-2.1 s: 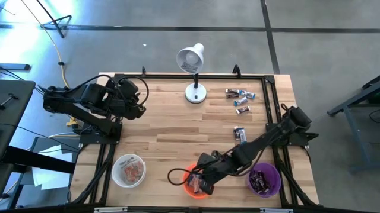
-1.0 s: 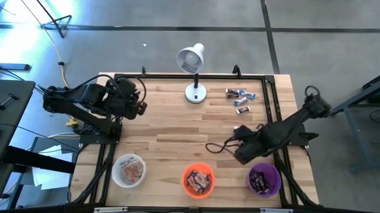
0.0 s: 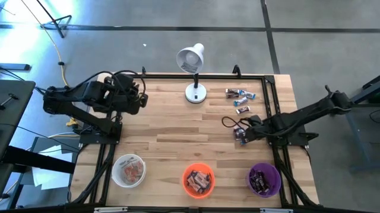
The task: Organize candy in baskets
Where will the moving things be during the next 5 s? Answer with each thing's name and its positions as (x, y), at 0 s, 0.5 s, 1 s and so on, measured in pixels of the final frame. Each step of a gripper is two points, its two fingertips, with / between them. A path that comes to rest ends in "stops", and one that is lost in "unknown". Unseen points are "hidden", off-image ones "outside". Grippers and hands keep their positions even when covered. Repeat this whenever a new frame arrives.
blue and white candy bar: (242, 135) (242, 135) hidden hidden (225, 133) (206, 155) hidden hidden hidden (201, 181) (201, 181)
robot's left gripper: (136, 84)/(139, 85) (133, 79)/(136, 80) (131, 77)/(134, 78) (133, 81)/(136, 82) (133, 81)/(136, 82) (135, 89)/(138, 90) (137, 91)/(139, 93) (137, 91)/(138, 93) (136, 89)/(138, 91) (139, 81)/(142, 83) (136, 75)/(138, 76)
robot's right gripper: (245, 137)/(249, 135) (241, 137)/(245, 136) (242, 138)/(246, 137) (244, 137)/(245, 137) (224, 134)/(224, 134) (202, 156)/(202, 155) (195, 179)/(197, 177) (201, 181)/(206, 177) (227, 154)/(233, 151) (240, 140)/(244, 138) (239, 134)/(244, 133)

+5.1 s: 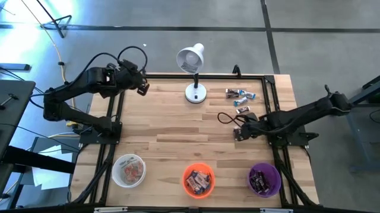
brown and silver candy bar: (236, 133) hidden hidden hidden hidden hidden hidden hidden (256, 183) stops
robot's left gripper: (135, 74)/(138, 75) (132, 71)/(134, 72) (130, 69)/(133, 71) (130, 69)/(133, 71) (131, 69)/(133, 71) (131, 71)/(134, 72) (131, 71)/(134, 72) (131, 71)/(134, 72) (132, 70)/(134, 71) (132, 70)/(134, 71) (128, 66)/(131, 68)
robot's right gripper: (240, 135)/(244, 134) (234, 136)/(239, 135) (235, 136)/(239, 134) (236, 138)/(237, 138) (244, 136)/(244, 136) (260, 156)/(260, 156) (266, 177)/(267, 177) (263, 181)/(270, 177) (257, 151)/(262, 147) (250, 127)/(255, 124) (244, 122)/(244, 117)

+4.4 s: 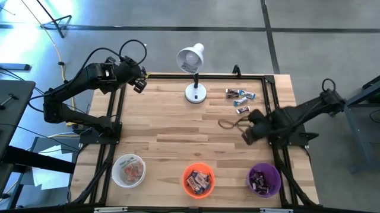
brown and silver candy bar: (243, 109) (243, 109) (243, 109) (243, 109) (243, 109) hidden hidden (248, 143) (259, 180) hidden (262, 174)
purple bowl: (264, 180) (264, 180) (264, 180) (264, 180) (264, 180) (264, 180) (264, 180) (264, 180) (264, 180) (264, 176) (263, 164)
robot's right gripper: (250, 132)/(255, 129) (243, 123)/(245, 118) (243, 114)/(244, 108) (242, 111)/(242, 106) (242, 112)/(242, 107) (242, 112)/(242, 110) (243, 118)/(243, 118) (244, 143)/(244, 143) (260, 179)/(261, 179) (263, 181)/(268, 177) (251, 156)/(257, 152)

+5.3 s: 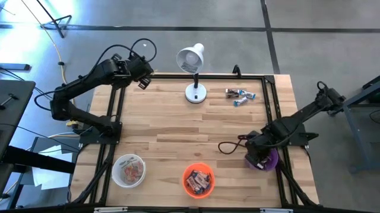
brown and silver candy bar: hidden hidden hidden hidden hidden (255, 162) (255, 168) (255, 184) (255, 187) stops
brown and silver candy bar: (260, 165) hidden hidden hidden hidden (260, 165) (259, 173) (260, 188) (261, 191) stops
purple bowl: (262, 156) (262, 157) (261, 157) (260, 157) (261, 157) (262, 157) (261, 166) (262, 181) (262, 184) stops
robot's right gripper: (255, 161)/(261, 157) (260, 171)/(264, 168) (263, 184)/(266, 183) (258, 173)/(261, 171) (258, 165)/(260, 163) (261, 134)/(264, 133) (259, 147)/(262, 146) (259, 165)/(262, 163) (245, 132)/(247, 131) (240, 114)/(240, 111) (239, 112)/(239, 108)

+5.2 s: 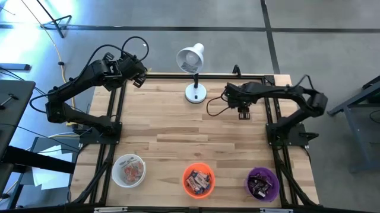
small blue and white candy bar: hidden hidden hidden (240, 108) (230, 112) hidden hidden hidden (198, 180) stops
robot's left gripper: (127, 64)/(130, 66) (128, 64)/(130, 66) (128, 64)/(130, 66) (128, 64)/(130, 66) (128, 64)/(130, 66) (132, 62)/(134, 64) (138, 68)/(140, 70) (137, 68)/(139, 71) (136, 69)/(138, 72) (139, 67)/(141, 69) (132, 59)/(134, 61)
robot's right gripper: (240, 109)/(240, 104) (238, 106)/(238, 100) (239, 107)/(238, 102) (238, 111)/(238, 110) (221, 125)/(221, 125) (214, 171)/(214, 171) (199, 184)/(199, 184) (196, 180)/(197, 175) (207, 181)/(208, 174) (225, 141)/(227, 135) (237, 108)/(239, 103)

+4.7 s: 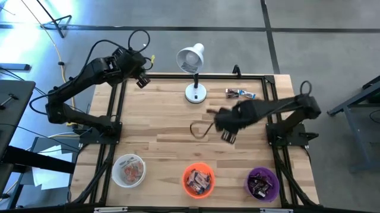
robot's left gripper: (139, 63)/(141, 65) (129, 57)/(131, 59) stops
robot's right gripper: (229, 127)/(231, 122) (245, 104)/(248, 101) (244, 98)/(248, 95) (246, 99)/(249, 93) (245, 97)/(247, 91) (245, 94)/(247, 88) (241, 99)/(243, 93) (242, 95)/(244, 89) (243, 95)/(246, 89) (244, 97)/(248, 91) (243, 97)/(247, 92)

